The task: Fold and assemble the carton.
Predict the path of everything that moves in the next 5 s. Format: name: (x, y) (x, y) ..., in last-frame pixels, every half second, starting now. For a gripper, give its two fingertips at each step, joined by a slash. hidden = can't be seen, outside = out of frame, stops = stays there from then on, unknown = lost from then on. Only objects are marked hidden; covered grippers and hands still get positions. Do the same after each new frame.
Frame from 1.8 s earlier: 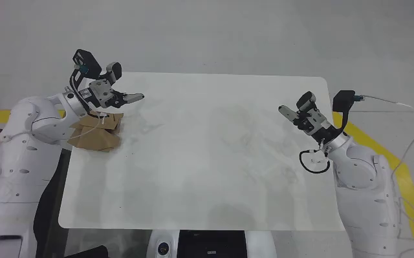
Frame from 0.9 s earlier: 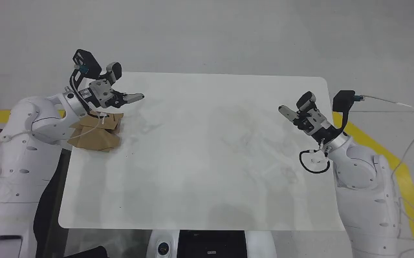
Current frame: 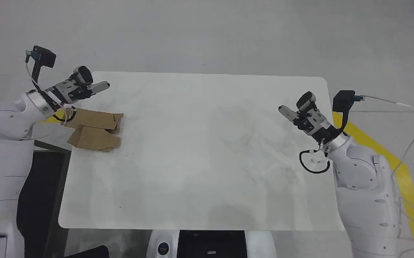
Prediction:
brown cardboard carton: (94, 129) (94, 129) (94, 129) (94, 129) (94, 129) (93, 118) (92, 108) (101, 77) (127, 62) (157, 72) (172, 89)
robot's left gripper: (90, 72)/(109, 85) (68, 83)/(79, 80) (49, 96)/(62, 84) (45, 112)/(65, 99) (55, 125)/(74, 111) (70, 116)/(72, 114) (59, 90)/(59, 90) (59, 54)/(59, 54) (94, 34)/(94, 34) (129, 44)/(129, 44) (146, 58)/(146, 58)

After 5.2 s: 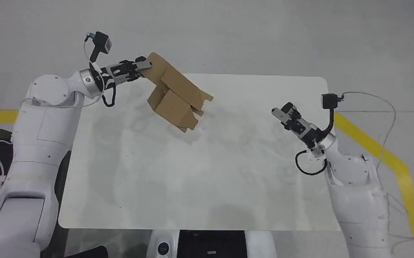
brown cardboard carton: (176, 94) (181, 105) (186, 117) (188, 121) (188, 121) (195, 98) (195, 92) (194, 91) (192, 90) (190, 89) (188, 89)
robot's left gripper: (152, 64)/(152, 64) (167, 78)/(167, 78) (174, 87)/(174, 87) (174, 89)/(174, 89) (169, 86)/(168, 82) (159, 85)/(156, 80) (169, 98)/(169, 94) (171, 100)/(171, 97) (174, 103)/(175, 100) (180, 111)/(183, 108) (187, 110)/(188, 109)
robot's right gripper: (273, 111)/(279, 106) (242, 122)/(242, 119) (225, 131)/(221, 128) (212, 134)/(210, 133) (211, 132)/(211, 132) (216, 112)/(216, 112) (216, 106)/(216, 106) (219, 103)/(219, 104) (214, 105)/(214, 105) (210, 103)/(210, 103) (208, 103)/(208, 103)

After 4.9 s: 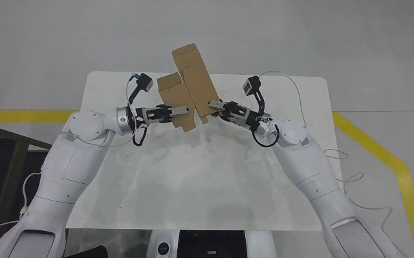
brown cardboard carton: (188, 88) (189, 92) (193, 109) (199, 134) (200, 140) (201, 138) (209, 112) (210, 105) (207, 103) (206, 102) (197, 102)
robot's left gripper: (186, 111)/(188, 109) (185, 110)/(186, 110) (183, 132)/(183, 132) (187, 155)/(187, 155) (187, 157)/(187, 157) (186, 157)/(186, 157) (176, 124)/(174, 114) (178, 111)/(178, 97) (184, 109)/(183, 98) (187, 104)/(187, 104) (178, 104)/(178, 103)
robot's right gripper: (208, 103)/(208, 103) (220, 94)/(215, 101) (235, 107)/(224, 114) (225, 119)/(217, 120) (216, 128)/(211, 128) (214, 128)/(214, 128) (226, 105)/(226, 105) (221, 98)/(221, 98) (221, 97)/(221, 97) (221, 96)/(221, 96) (238, 100)/(228, 106)

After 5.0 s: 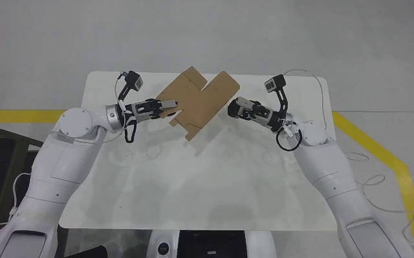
brown cardboard carton: (197, 102) (193, 120) (195, 139) (197, 140) (198, 141) (199, 142) (198, 141) (198, 140) (200, 134) (203, 129) (202, 130)
robot's left gripper: (178, 104)/(178, 103) (173, 118)/(173, 118) (174, 136)/(174, 136) (177, 135)/(177, 135) (179, 137)/(179, 137) (180, 137)/(180, 137) (179, 137)/(179, 137) (178, 136)/(178, 136) (174, 132)/(174, 130) (174, 133)/(172, 127) (173, 127)/(170, 121)
robot's right gripper: (238, 100)/(228, 106) (240, 110)/(233, 113) (238, 116)/(233, 121) (233, 126)/(227, 127) (228, 138)/(222, 140) (226, 139)/(220, 141) (219, 142)/(217, 142) (217, 144)/(217, 144) (219, 139)/(219, 139) (224, 133)/(224, 133) (222, 135)/(222, 135)

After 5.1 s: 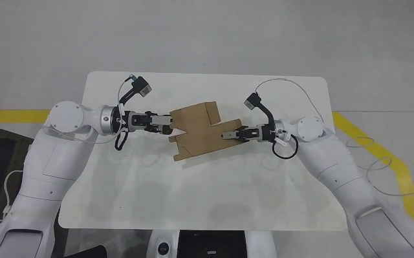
brown cardboard carton: (202, 131) (200, 131) (200, 131) (200, 131) (199, 130) (195, 125) (194, 130) (194, 136) (195, 140) (197, 140) (201, 138)
robot's left gripper: (174, 126)/(171, 120) (175, 123)/(175, 115) (177, 122)/(176, 114) (179, 123)/(180, 118) (181, 123)/(182, 123) (179, 120)/(179, 120) (178, 123)/(178, 123) (184, 131)/(184, 131) (185, 136)/(186, 136) stops
robot's right gripper: (221, 136)/(221, 136) (219, 137)/(219, 137) (220, 138)/(220, 138) (219, 137)/(219, 137) (220, 136)/(220, 136) (225, 132)/(224, 132) (241, 122)/(234, 116) (221, 139)/(210, 131) (218, 134)/(210, 127) (215, 135)/(207, 131) (213, 131)/(207, 129)

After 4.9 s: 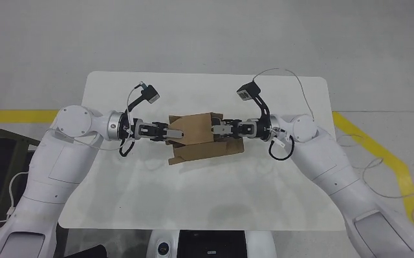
brown cardboard carton: (201, 138) (203, 139) (203, 139) (204, 138) (203, 137) (200, 139) (201, 138) (203, 143) (200, 152) (194, 158) (200, 142)
robot's left gripper: (184, 135)/(184, 135) (185, 136)/(185, 136) (186, 137)/(186, 137) (184, 135)/(183, 135) (183, 137)/(167, 130) (189, 135)/(177, 130) (191, 133)/(183, 136) (180, 129)/(170, 129) (177, 124)/(171, 123) (182, 127)/(174, 127) (176, 119)/(172, 119)
robot's right gripper: (214, 130)/(206, 128) (205, 135)/(201, 132) (200, 134)/(199, 134) (201, 133)/(201, 133) (201, 129)/(201, 129) (195, 134)/(195, 134) (196, 134)/(196, 134) (202, 132)/(202, 132) (197, 149)/(197, 148) (190, 153)/(190, 153) (196, 141)/(196, 140)

